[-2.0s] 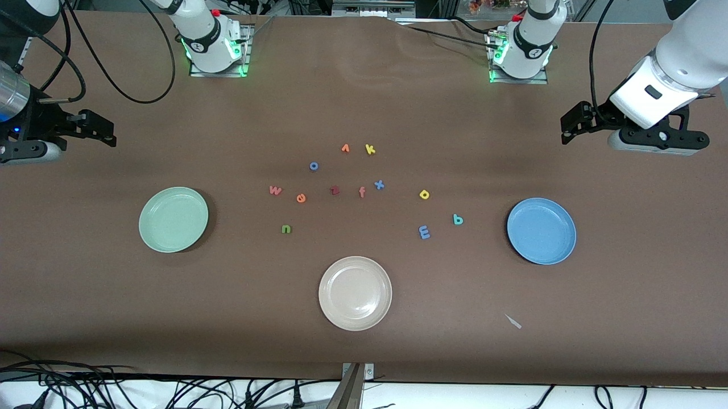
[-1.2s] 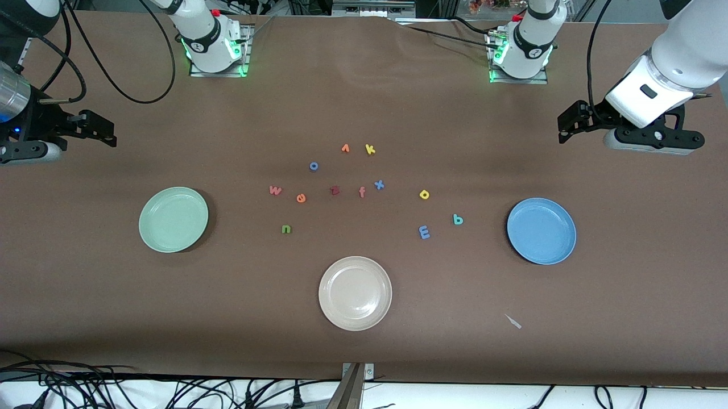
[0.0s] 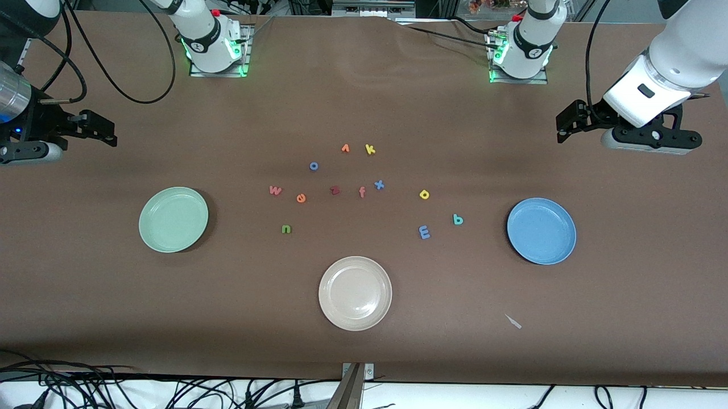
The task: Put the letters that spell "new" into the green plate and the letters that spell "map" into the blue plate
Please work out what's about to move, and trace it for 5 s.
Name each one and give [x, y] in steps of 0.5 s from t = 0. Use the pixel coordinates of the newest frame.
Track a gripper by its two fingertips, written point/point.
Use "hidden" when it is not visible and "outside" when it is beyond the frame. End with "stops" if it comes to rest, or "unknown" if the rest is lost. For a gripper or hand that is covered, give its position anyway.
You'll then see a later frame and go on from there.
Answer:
robot's left gripper: [560, 139]/[605, 143] [558, 138]/[603, 143] [555, 137]/[600, 143] [555, 137]/[600, 143] [557, 138]/[601, 143] [557, 138]/[602, 143] [557, 138]/[602, 143] [558, 138]/[603, 143] [548, 147]/[590, 152] [521, 175]/[559, 180] [488, 225]/[521, 230]
robot's right gripper: [69, 146]/[114, 143] [69, 146]/[114, 143] [69, 146]/[114, 143] [69, 146]/[114, 143] [110, 154]/[152, 148] [182, 170]/[219, 167] [226, 177]/[259, 171] [243, 194]/[268, 176] [259, 206]/[273, 182] [268, 203]/[276, 181] [272, 198]/[276, 187]

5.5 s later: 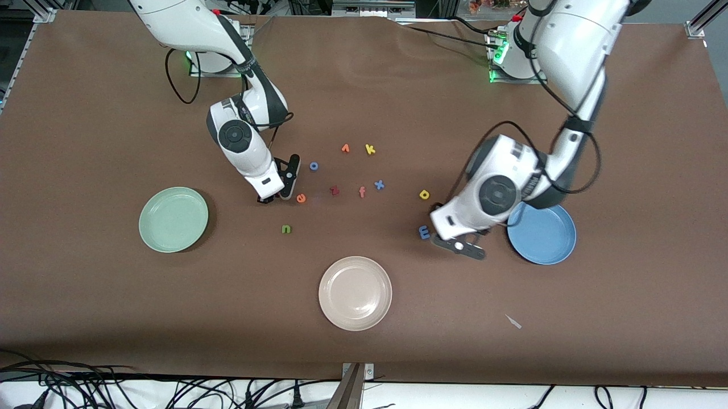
blue letter m: [424, 232] hidden hidden hidden hidden hidden hidden hidden [530, 215] stops
robot's left gripper: [438, 217]/[468, 228] [421, 225]/[452, 223] [415, 227]/[439, 223] [413, 227]/[430, 224] [419, 232]/[427, 230] [472, 228]/[482, 228] [527, 210]/[536, 211] [533, 200]/[541, 201] [523, 211]/[540, 212] [474, 202]/[505, 206] [450, 213]/[477, 218]
robot's right gripper: [275, 197]/[277, 189] [251, 203]/[254, 195] [192, 211]/[198, 204] [171, 213]/[182, 202] [170, 215]/[198, 199] [190, 209]/[221, 200] [212, 205]/[245, 202] [230, 201]/[262, 202] [242, 199]/[273, 202] [247, 198]/[278, 203] [259, 211]/[289, 216]

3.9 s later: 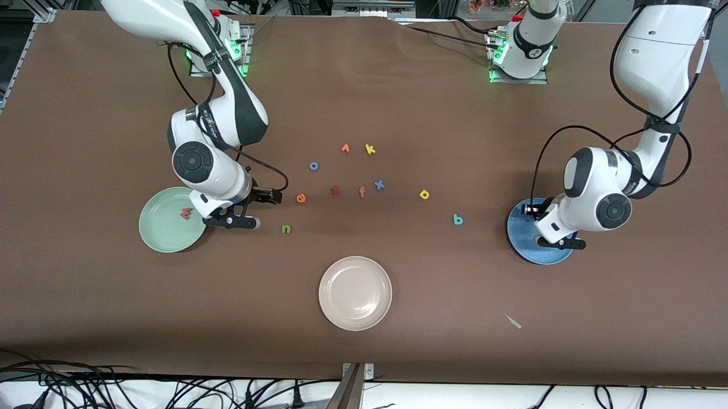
teal letter p: [457, 219] hidden hidden hidden hidden hidden hidden hidden hidden [523, 228] [523, 228]
robot's left gripper: [524, 210]/[539, 212] [483, 201]/[513, 205] [452, 211]/[479, 216] [446, 218]/[464, 222] [450, 220]/[467, 224] [451, 220]/[460, 221] [471, 221]/[480, 222] [529, 228]/[539, 229] [516, 227]/[536, 231] [469, 210]/[500, 214] [418, 189]/[449, 189]
robot's right gripper: [241, 199]/[273, 202] [246, 198]/[277, 202] [258, 209]/[287, 214] [263, 220]/[293, 222] [266, 227]/[295, 227] [268, 228]/[296, 229] [272, 228]/[293, 229] [276, 229]/[292, 230] [280, 229]/[288, 230] [282, 231]/[290, 232] [239, 223]/[248, 222]

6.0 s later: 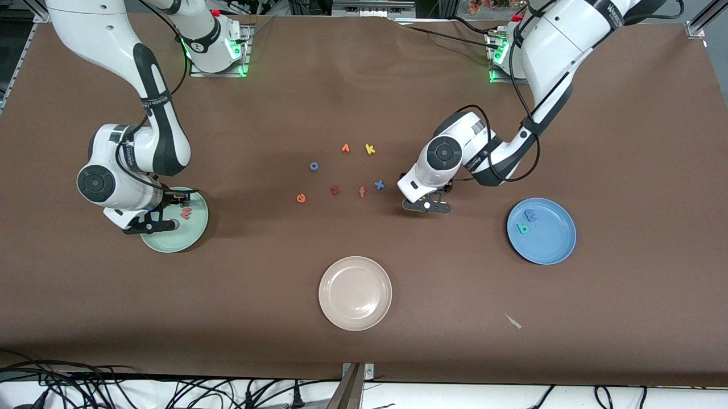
robot's left gripper: [408, 186]/[435, 189] [415, 190]/[433, 193] [419, 191]/[428, 193] [428, 195]/[436, 196] [497, 208]/[506, 211] [539, 219]/[548, 224] [541, 219]/[571, 236] [534, 189]/[570, 207] [555, 179]/[597, 196] [575, 170]/[618, 181] [593, 138]/[638, 145]
robot's right gripper: [169, 203]/[184, 201] [161, 205]/[193, 201] [167, 205]/[198, 201] [208, 199]/[239, 199] [255, 194]/[285, 200] [281, 199]/[309, 205] [286, 198]/[311, 203] [290, 199]/[308, 203] [295, 198]/[308, 201] [297, 199]/[305, 201] [269, 201]/[279, 201]

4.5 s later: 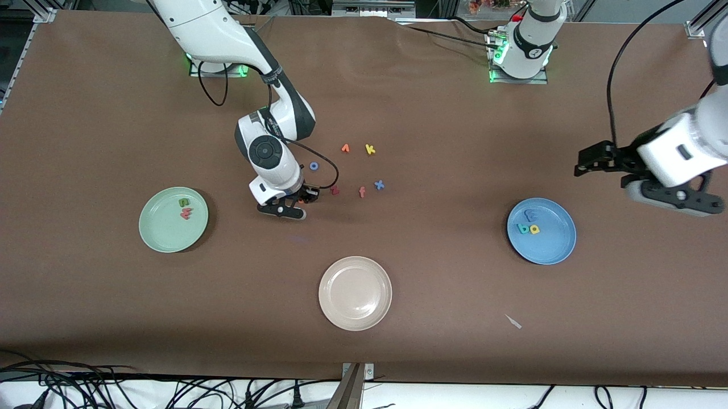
orange letter e: [300, 198] hidden hidden [176, 209] hidden hidden [176, 209] stops
robot's left gripper: [576, 170]/[618, 181] [592, 137]/[638, 144] [586, 133]/[631, 140] [583, 137]/[629, 143] [588, 140]/[634, 146] stops
robot's right gripper: [297, 200]/[305, 201] [268, 201]/[277, 201] [194, 199]/[204, 197] [163, 204]/[181, 200] [183, 197]/[214, 192] [199, 175]/[234, 170] [194, 154]/[232, 148] [108, 117]/[154, 114] [63, 113]/[108, 116] [59, 123]/[104, 124] [66, 128]/[110, 129]

